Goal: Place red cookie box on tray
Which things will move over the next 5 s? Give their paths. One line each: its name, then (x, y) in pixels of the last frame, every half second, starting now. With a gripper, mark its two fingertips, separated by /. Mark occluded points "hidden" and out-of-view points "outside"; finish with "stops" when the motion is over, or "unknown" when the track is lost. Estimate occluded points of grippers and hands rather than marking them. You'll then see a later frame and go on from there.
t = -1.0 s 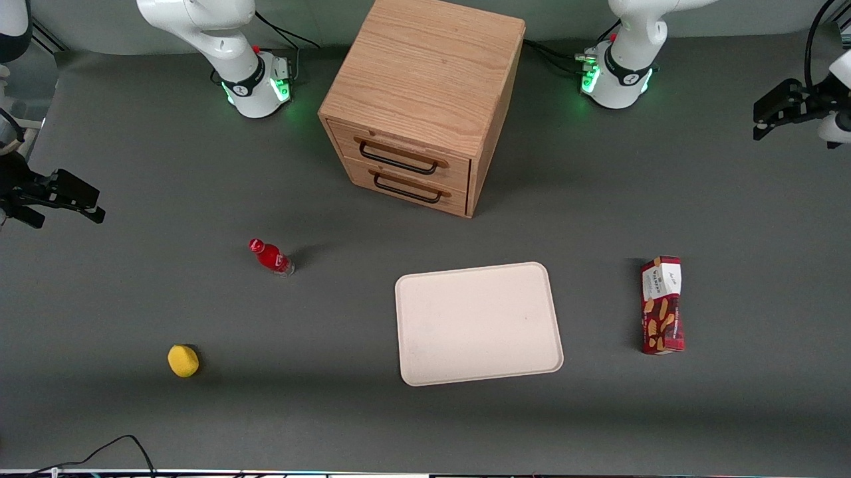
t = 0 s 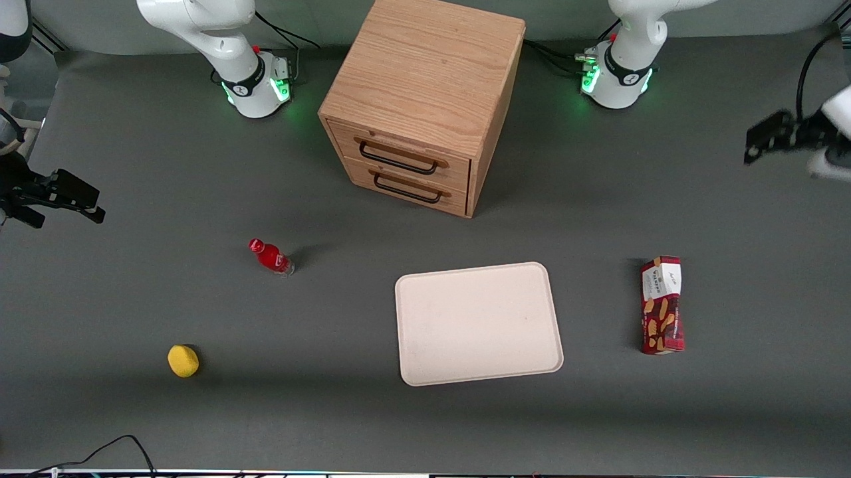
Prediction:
red cookie box: (662, 305) (662, 305) (662, 305) (664, 306) (668, 310) (652, 311) (608, 312) (564, 313) (531, 314) stops
right gripper: (746, 161)/(747, 141) (700, 248)/(702, 233) (663, 308)/(671, 300) (650, 317)/(670, 317) (655, 318)/(675, 320) (640, 320)/(664, 320) (595, 321)/(620, 320) (550, 321)/(576, 320) (516, 322)/(543, 320) (517, 324)/(545, 322) (560, 305)/(583, 301)

